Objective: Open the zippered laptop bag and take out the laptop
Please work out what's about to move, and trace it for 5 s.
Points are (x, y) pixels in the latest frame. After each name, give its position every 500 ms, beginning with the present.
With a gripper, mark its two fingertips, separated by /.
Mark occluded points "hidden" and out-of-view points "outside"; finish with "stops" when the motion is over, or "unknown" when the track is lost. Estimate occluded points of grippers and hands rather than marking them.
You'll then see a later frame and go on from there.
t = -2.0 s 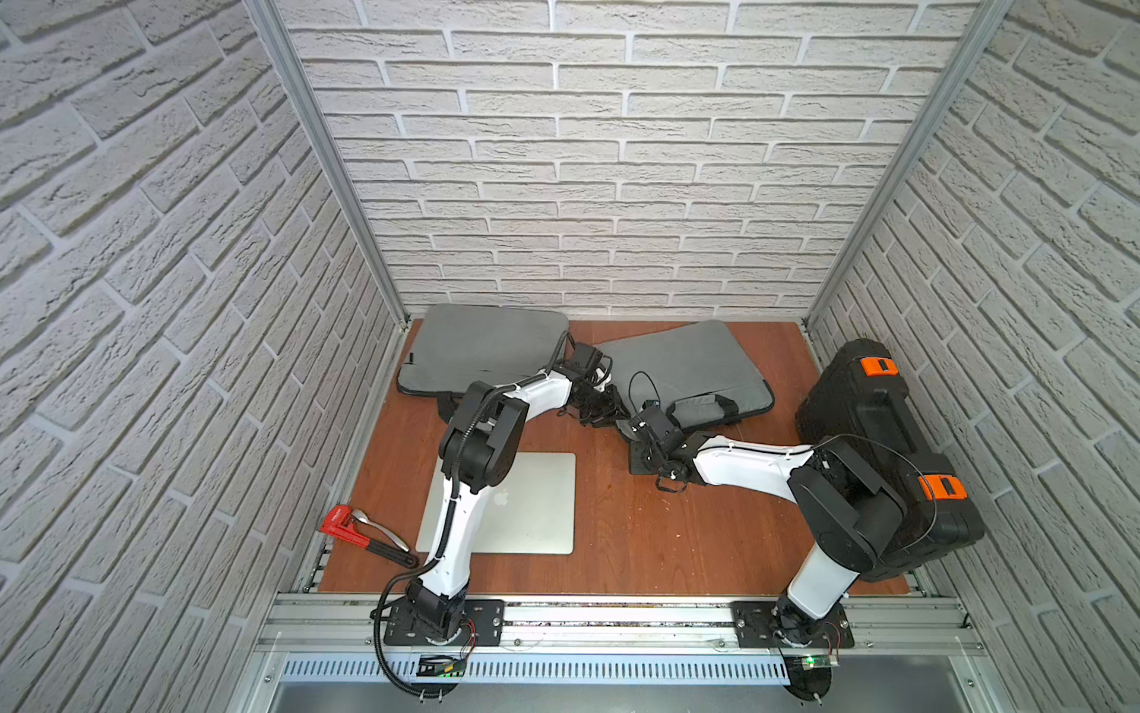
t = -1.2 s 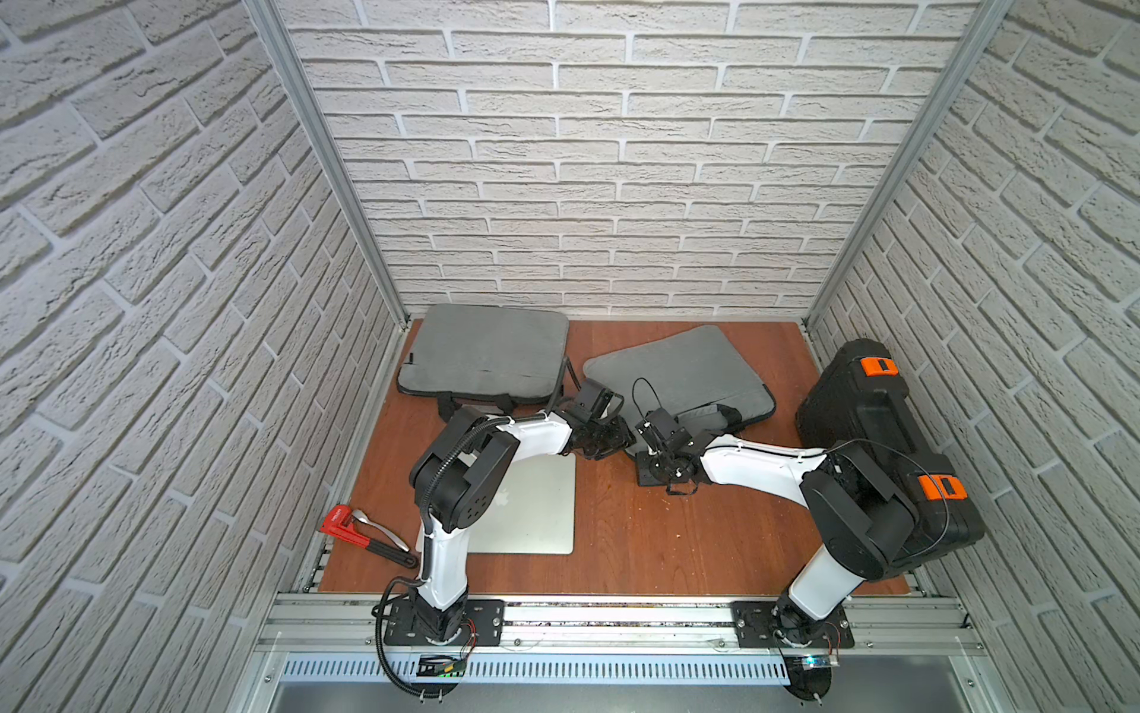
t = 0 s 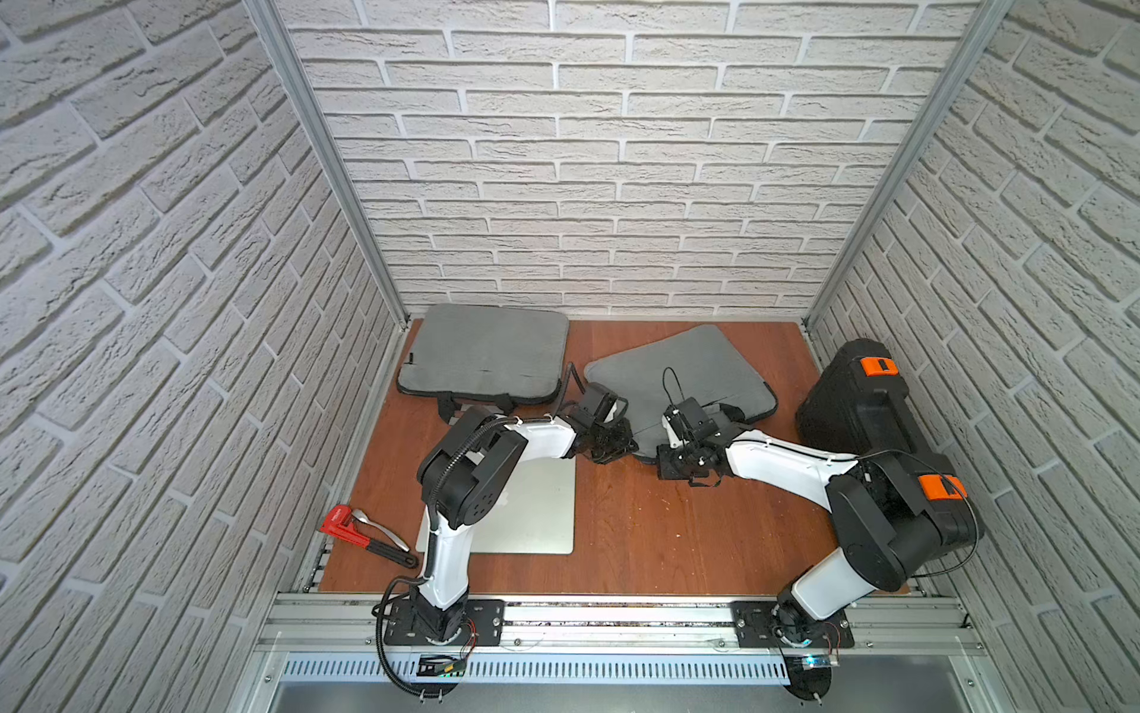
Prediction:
robot's left gripper: (635, 448)/(636, 447) (635, 448)/(636, 448) (633, 448)/(633, 447) (630, 447)/(631, 447) (626, 447)/(627, 446) (616, 446)/(617, 446) (609, 445)/(610, 444) (609, 431)/(609, 431) (608, 405)/(609, 405) (590, 396)/(609, 383) (579, 400)/(605, 387)
robot's right gripper: (663, 469)/(664, 469) (680, 463)/(681, 463) (692, 458)/(693, 458) (703, 454)/(704, 454) (718, 448)/(719, 448) (736, 448)/(737, 448) (745, 449)/(746, 449) (746, 460)/(747, 460) (728, 475)/(729, 475) (713, 485)/(714, 485) (709, 486)/(710, 486)

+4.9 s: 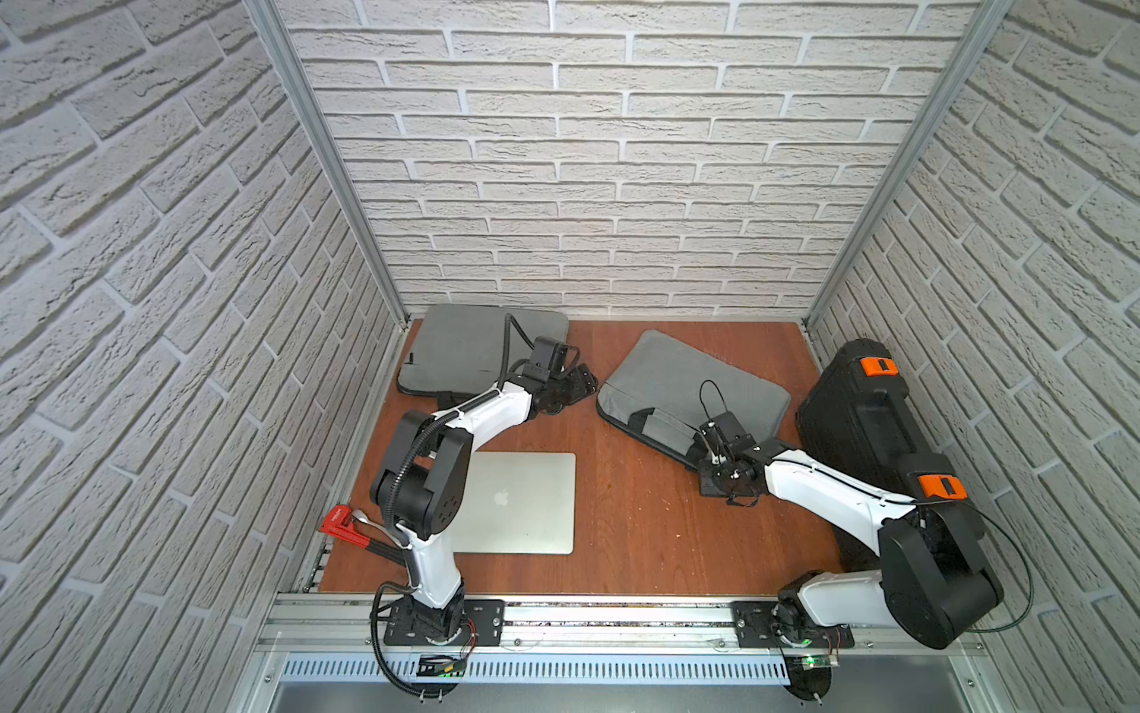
robot's left gripper: (573, 397)/(599, 383) (616, 434)/(641, 427) (623, 439)/(648, 432) (631, 448)/(653, 441) (643, 449)/(651, 446) (644, 443)/(646, 443) (640, 436)/(641, 435) (634, 429)/(635, 428) (634, 426)/(636, 426) (636, 427)/(637, 426) (618, 411)/(635, 404)
robot's right gripper: (710, 486)/(711, 486) (700, 490)/(701, 490) (685, 498)/(685, 498) (671, 495)/(672, 495) (657, 485)/(658, 485) (659, 488)/(660, 488) (665, 495)/(666, 495) (676, 503)/(677, 503) (687, 497)/(688, 497) (696, 493)/(698, 493) (681, 497)/(682, 497)

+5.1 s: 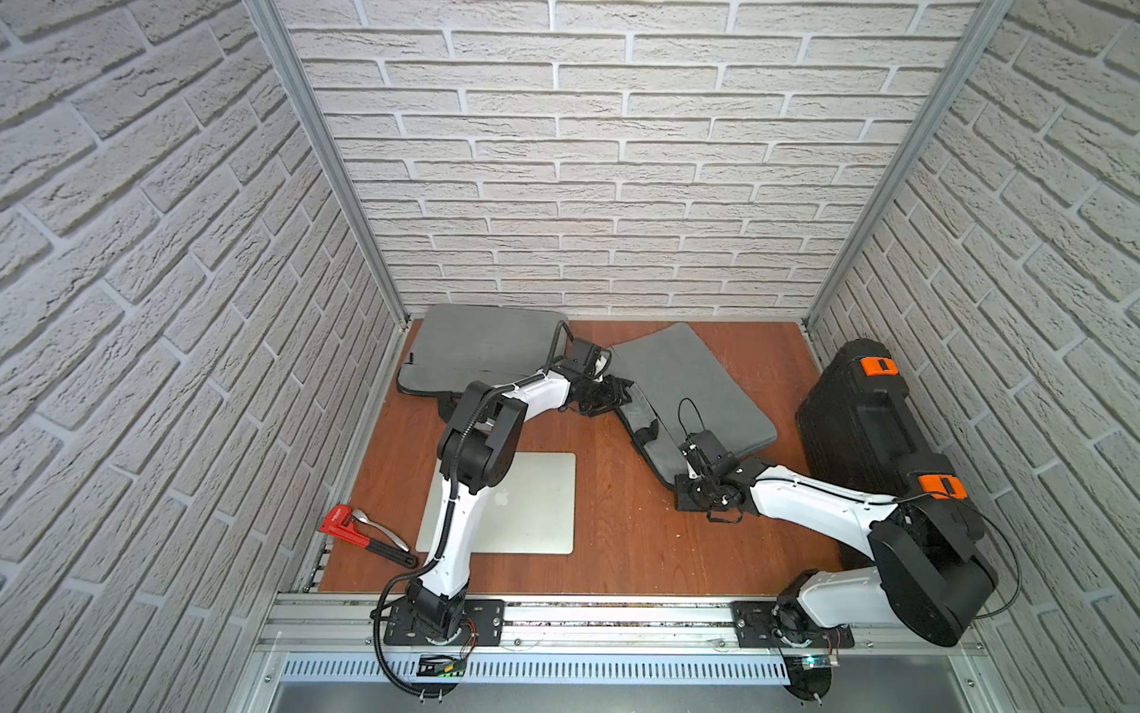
robot's left gripper: (615, 409)/(632, 401) (615, 436)/(636, 431) (624, 456)/(638, 453) (632, 455)/(633, 455) (634, 455)/(634, 455) (610, 440)/(631, 435) (564, 423)/(601, 412) (548, 427)/(584, 414) (548, 424)/(581, 407) (556, 425)/(585, 410) (606, 397)/(622, 389)
robot's right gripper: (679, 499)/(680, 499) (664, 498)/(665, 498) (644, 487)/(645, 487) (660, 489)/(661, 489) (677, 488)/(679, 488) (677, 464)/(695, 462) (636, 420)/(659, 414) (630, 402)/(648, 398) (634, 396)/(635, 395) (644, 364)/(645, 364) (646, 360)/(647, 360)

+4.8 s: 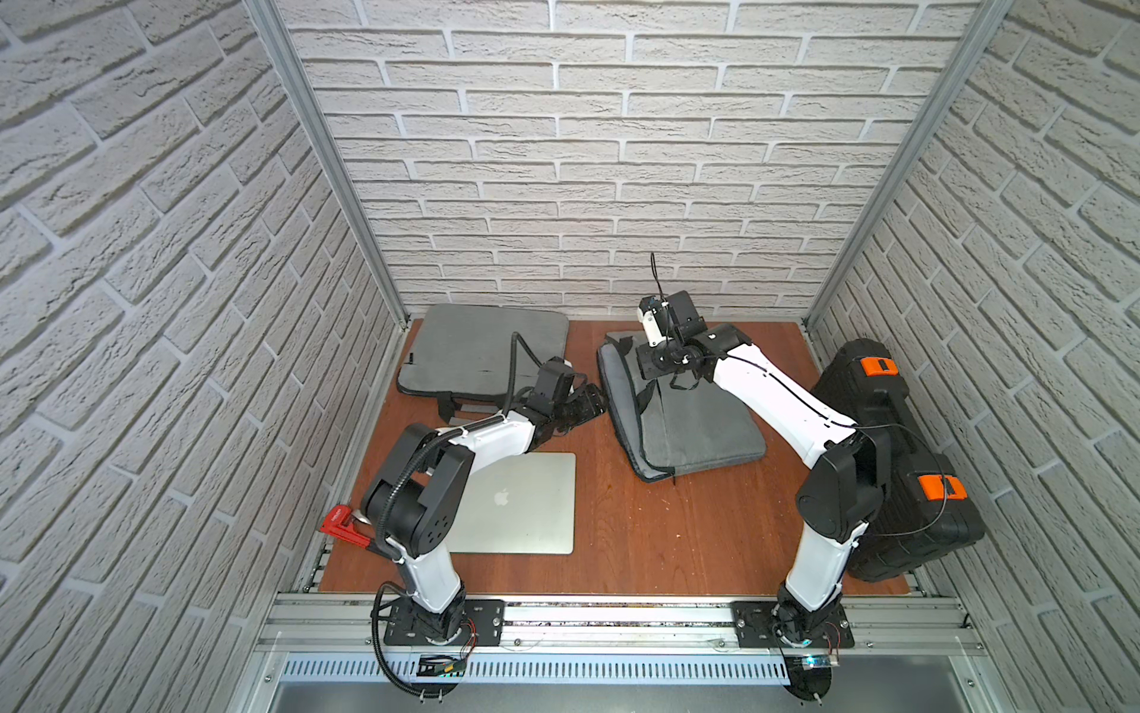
robot's left gripper: (587, 410)/(609, 399) (622, 387)/(635, 381) (630, 378)/(642, 372) (630, 379)/(643, 373) (628, 382)/(641, 375) (618, 393)/(635, 383) (638, 396)/(649, 387) (645, 402)/(656, 393) (656, 399)/(664, 391) (662, 397)/(667, 391) (665, 392)/(667, 389)
robot's right gripper: (647, 359)/(647, 358) (652, 374)/(656, 373) (652, 423)/(679, 416) (631, 441)/(671, 427) (656, 422)/(659, 421) (668, 408)/(670, 407) (666, 400)/(669, 399) (664, 400)/(667, 400) stops

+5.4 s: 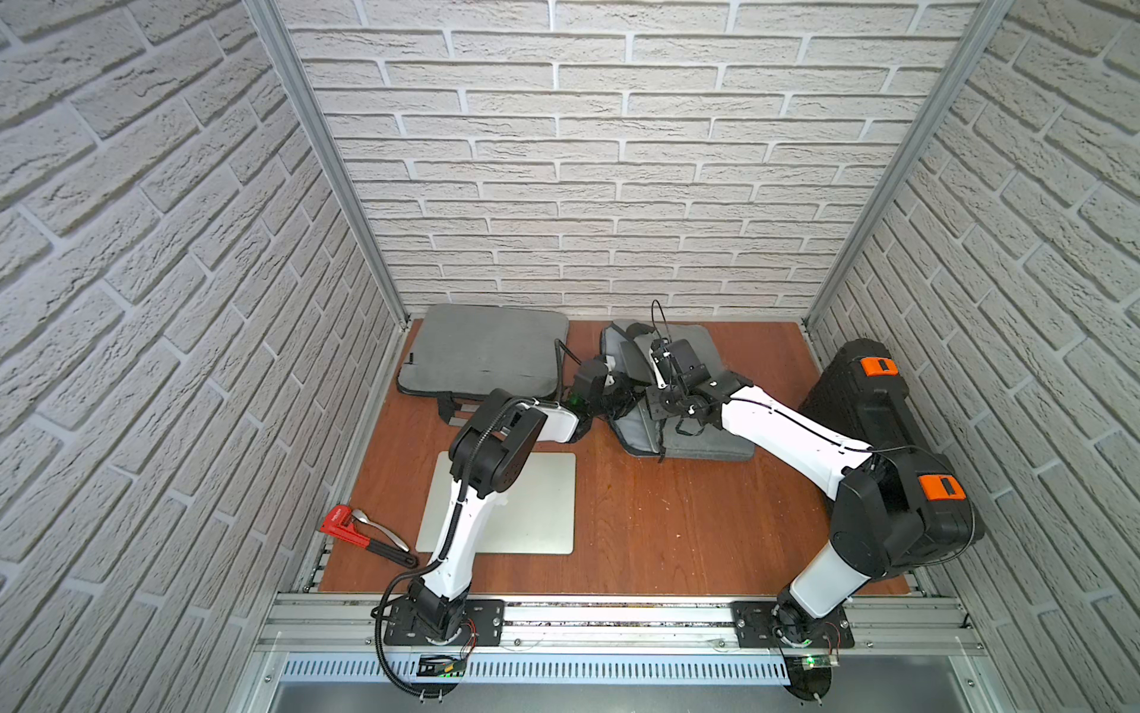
grey zippered laptop bag: (675, 392) (694, 383) (708, 374) (716, 370) (721, 369) (717, 370) stops
silver laptop: hidden (645, 390) (636, 396) (630, 406) (619, 415) stops
robot's left gripper: (650, 390)/(652, 387) (625, 387)/(627, 384) (610, 391)/(612, 388) (604, 402)/(606, 399) (593, 407)/(595, 404) (586, 410)/(588, 407) (583, 404)/(585, 400) (581, 407)/(585, 399) (577, 409)/(585, 394) (571, 400)/(581, 384) (566, 389)/(577, 372)
robot's right gripper: (658, 397)/(660, 397) (667, 394)/(670, 394) (684, 389)/(686, 388) (689, 385)/(692, 385) (688, 385)/(693, 385) (682, 389)/(685, 389) (672, 391)/(677, 391) (665, 394)/(685, 393) (670, 405)/(694, 406) (654, 449)/(677, 450) (648, 446)/(671, 449)

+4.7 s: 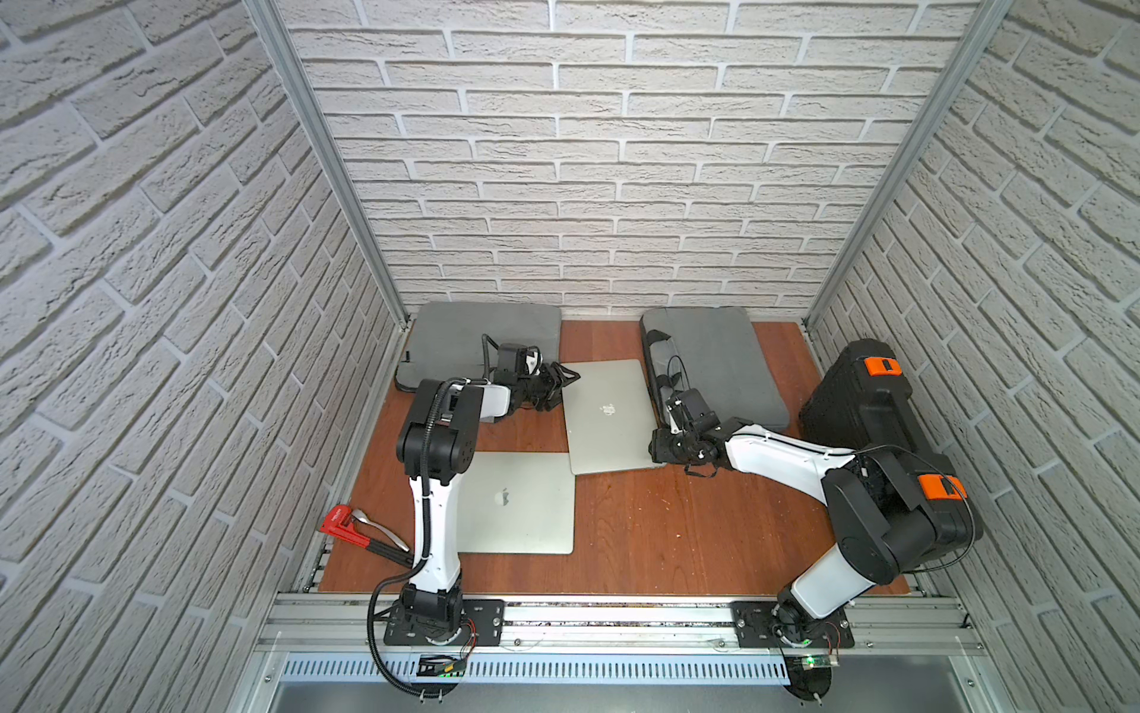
robot's left gripper: (568, 393)/(578, 377) (570, 387)/(580, 371) (578, 386)/(589, 370) (578, 396)/(590, 380) (582, 415)/(594, 400) (592, 421)/(605, 405) (580, 421)/(593, 403) (567, 421)/(581, 403) (563, 420)/(579, 401) (507, 388)/(541, 369) (416, 425)/(462, 405)
robot's right gripper: (650, 449)/(673, 452) (647, 447)/(670, 449) (663, 443)/(686, 446) (677, 429)/(694, 430) (674, 436)/(693, 438) (673, 440)/(692, 442) (668, 452)/(689, 456) (660, 456)/(680, 461) (657, 459)/(681, 463) (678, 428)/(721, 426) (695, 428)/(739, 420)

